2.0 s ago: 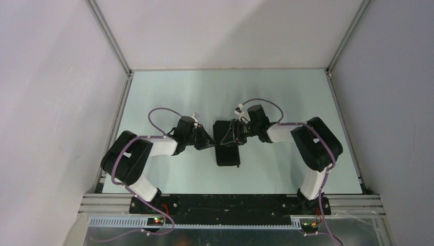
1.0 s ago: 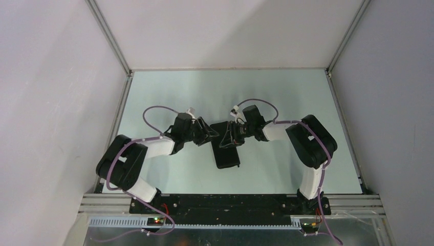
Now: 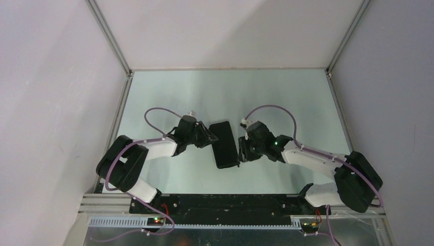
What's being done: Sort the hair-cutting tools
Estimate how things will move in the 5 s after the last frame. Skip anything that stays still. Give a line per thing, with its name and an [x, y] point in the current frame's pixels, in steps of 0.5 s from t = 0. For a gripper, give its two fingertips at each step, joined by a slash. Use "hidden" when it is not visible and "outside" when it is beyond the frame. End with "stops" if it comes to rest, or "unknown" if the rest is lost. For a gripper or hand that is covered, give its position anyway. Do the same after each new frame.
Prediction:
robot's left gripper: [214, 141]/[217, 139] [214, 142]/[217, 139] [213, 142]/[216, 140] [204, 148]/[212, 143] [211, 148]/[218, 144] [219, 145]/[219, 145] [217, 146]/[217, 146] [198, 145]/[209, 137] [216, 127]/[229, 124] [226, 138]/[230, 137] [233, 138]/[233, 138]
robot's right gripper: [238, 159]/[244, 158] [240, 171]/[246, 169] [238, 166]/[238, 165] [241, 164]/[241, 164] [242, 165]/[242, 165] [244, 167]/[244, 167] [243, 169]/[243, 169] [247, 153]/[247, 153] [246, 154]/[246, 154] [247, 154]/[247, 154] [246, 157]/[246, 157]

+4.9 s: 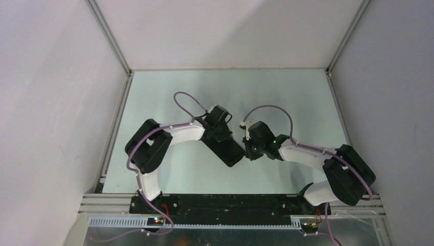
black zippered case: [222, 145] [222, 149] [221, 153] [225, 149] [228, 144] [229, 144] [229, 143] [228, 137] [230, 132] [233, 129] [235, 128]
robot's left gripper: [232, 138]/[232, 138] [232, 141]/[234, 140] [208, 135]/[222, 129] [204, 156]/[215, 150] [220, 133]/[229, 130] [209, 132]/[224, 130] [209, 149]/[224, 151] [208, 148]/[221, 151] [210, 147]/[222, 152] [216, 145]/[224, 151] [221, 145]/[225, 148]
robot's right gripper: [246, 156]/[246, 156] [247, 165]/[247, 165] [246, 160]/[252, 158] [239, 158]/[245, 156] [232, 166]/[238, 165] [239, 149]/[246, 150] [233, 153]/[238, 155] [230, 149]/[230, 149] [232, 139]/[232, 139] [232, 136]/[232, 136] [233, 134]/[233, 134]

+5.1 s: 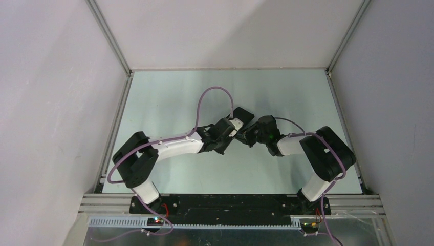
black zippered case: [235, 128] [237, 128] [238, 128] [240, 130] [241, 132] [245, 131] [249, 129] [252, 130] [254, 131] [257, 132] [253, 131]
robot's left gripper: [222, 146]/[224, 148] [220, 147]/[220, 147] [222, 146]/[222, 146] [223, 145]/[223, 145] [231, 150]/[231, 150] [234, 151]/[234, 151] [237, 148]/[237, 148] [238, 147]/[238, 147] [194, 148]/[194, 148] [214, 145]/[222, 147] [232, 149]/[241, 151]
robot's right gripper: [233, 134]/[233, 134] [234, 137]/[234, 137] [239, 137]/[239, 137] [243, 137]/[247, 142] [232, 142]/[237, 149] [231, 143]/[233, 146] [237, 142]/[238, 143] [240, 142]/[241, 143] [248, 148]/[249, 150] [246, 148]/[247, 150] [239, 143]/[240, 145]

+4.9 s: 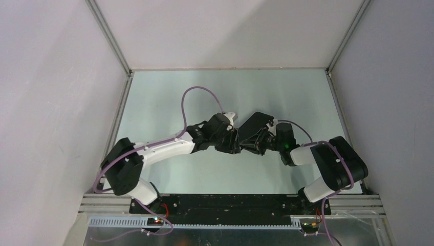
black zippered case: [253, 131] [251, 131] [250, 130] [249, 129] [251, 129] [248, 132] [237, 141] [229, 146] [227, 141] [226, 135] [227, 135]
robot's left gripper: [231, 149]/[240, 151] [239, 149]/[241, 149] [240, 148]/[240, 148] [239, 148]/[239, 148] [231, 146]/[231, 146] [222, 143]/[222, 143] [207, 145]/[207, 145] [209, 152]/[209, 152] [212, 150]/[212, 150] [230, 151]/[230, 151] [237, 150]/[237, 150]
robot's right gripper: [240, 143]/[240, 145] [238, 144]/[239, 146] [242, 138]/[244, 144] [243, 142]/[243, 142] [249, 139]/[249, 139] [250, 142]/[250, 143] [236, 144]/[243, 146] [220, 162]/[229, 155] [231, 158]/[241, 152] [250, 143]/[261, 145] [242, 142]/[249, 150]

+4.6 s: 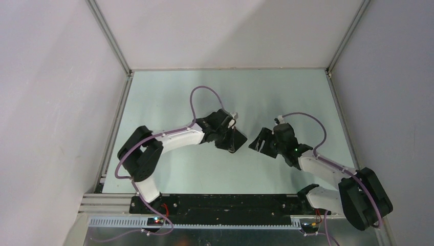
black zippered case: [225, 134] [227, 135] [230, 136] [234, 133] [240, 133] [239, 133] [234, 136] stops
robot's left gripper: [234, 150]/[234, 150] [237, 150]/[237, 150] [237, 150]/[237, 150] [236, 146]/[236, 146] [200, 141]/[200, 141] [220, 141]/[232, 143] [217, 143]/[230, 144] [217, 146]/[232, 148] [221, 148]/[235, 149] [220, 135]/[231, 134] [215, 145]/[230, 146]
robot's right gripper: [249, 146]/[260, 150] [240, 141]/[246, 150] [236, 144]/[238, 148] [242, 143]/[242, 143] [252, 144]/[252, 144] [248, 143]/[249, 144] [240, 149]/[246, 153] [251, 142]/[261, 145] [250, 139]/[259, 140] [242, 146]/[247, 147] [238, 145]/[247, 147]

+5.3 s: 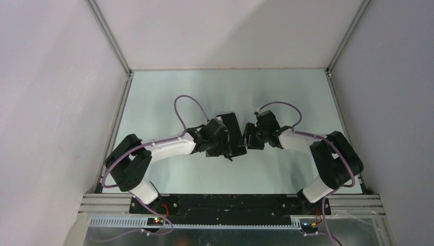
black zippered case: [231, 135] [231, 135] [231, 135] [230, 135] [232, 135] [234, 137] [236, 138] [239, 139] [241, 141] [236, 144] [233, 145]
robot's left gripper: [219, 155]/[232, 153] [227, 160]/[233, 159] [229, 159]/[231, 159] [227, 158]/[227, 158] [235, 150]/[235, 150] [238, 154]/[238, 154] [241, 154]/[241, 154] [232, 149]/[232, 149] [220, 142]/[220, 142] [217, 149]/[217, 149] [220, 148]/[227, 149]
robot's right gripper: [239, 145]/[247, 147] [240, 143]/[248, 145] [240, 143]/[248, 145] [243, 142]/[250, 144] [250, 141]/[259, 146] [251, 138]/[257, 147] [248, 142]/[250, 146] [254, 143]/[254, 145] [258, 145]/[258, 146] [254, 132]/[260, 139] [251, 143]/[261, 147]

